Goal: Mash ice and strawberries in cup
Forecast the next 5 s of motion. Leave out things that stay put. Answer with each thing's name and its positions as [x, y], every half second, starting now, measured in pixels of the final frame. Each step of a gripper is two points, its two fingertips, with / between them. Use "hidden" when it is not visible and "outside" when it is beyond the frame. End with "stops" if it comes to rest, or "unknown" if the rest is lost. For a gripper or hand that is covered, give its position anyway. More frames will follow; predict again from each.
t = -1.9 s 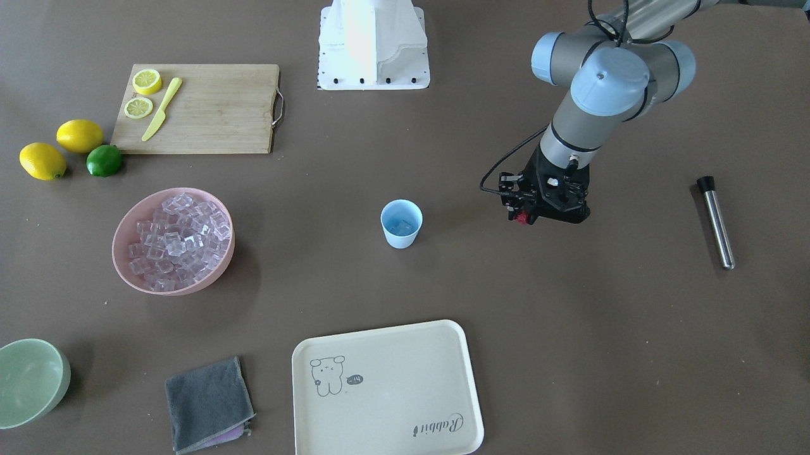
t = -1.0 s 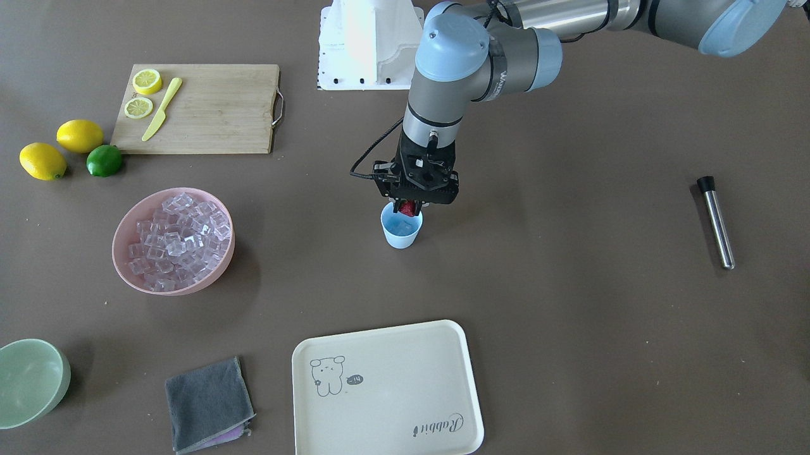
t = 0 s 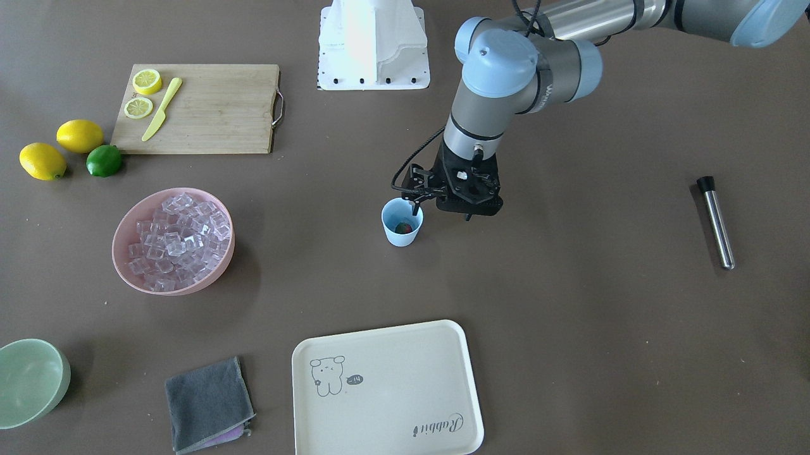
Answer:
steel muddler with black tip: [716, 222] [716, 222] [716, 222] [716, 222] [716, 222] [716, 222] [717, 228] [720, 247] [722, 266] [675, 271] [619, 273]
robot's left gripper: [464, 216]/[416, 210] [635, 246]/[585, 243] [748, 255]/[699, 250] [757, 255]/[712, 249] [757, 246]/[717, 243] [743, 241]/[706, 238] [731, 241]/[709, 239] [722, 244]/[709, 242] [727, 281]/[711, 276] [771, 307]/[750, 301] [647, 287]/[627, 281]

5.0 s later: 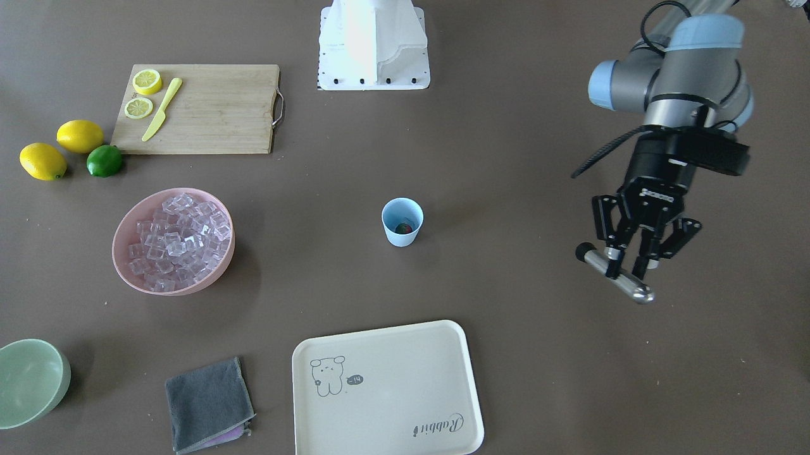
steel muddler with black tip: [615, 273] [511, 240] [417, 212] [414, 217] [411, 221] [409, 221] [413, 222] [409, 221] [450, 226] [516, 234] [581, 243]
robot's left gripper: [633, 284]/[613, 278] [481, 242]/[461, 238] [425, 214]/[407, 210] [420, 214]/[403, 210] [421, 222]/[404, 219] [420, 220]/[403, 216] [423, 223]/[406, 220] [419, 224]/[403, 221] [419, 216]/[401, 211] [488, 258]/[471, 253] [596, 273]/[581, 272]

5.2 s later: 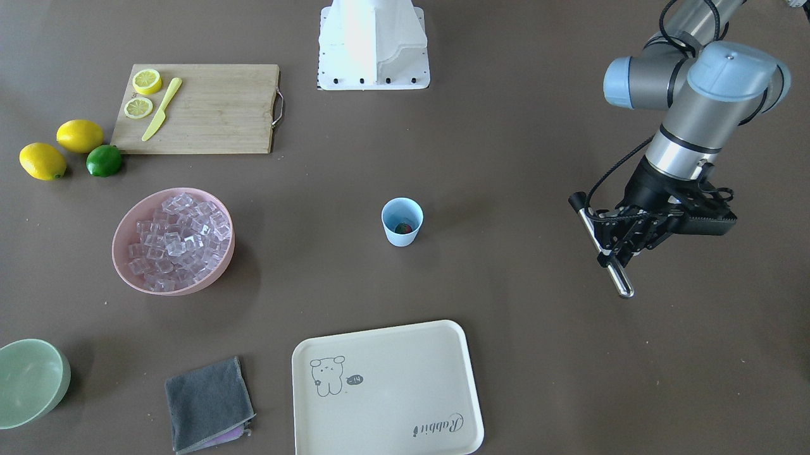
steel muddler with black tip: [602, 245] [642, 231] [682, 217] [710, 208] stops
robot's left gripper: [615, 265]/[600, 265] [668, 238]/[655, 238] [709, 225]/[696, 224] [725, 225]/[710, 224] [750, 230]/[712, 228] [801, 251]/[758, 254] outside outside outside outside outside

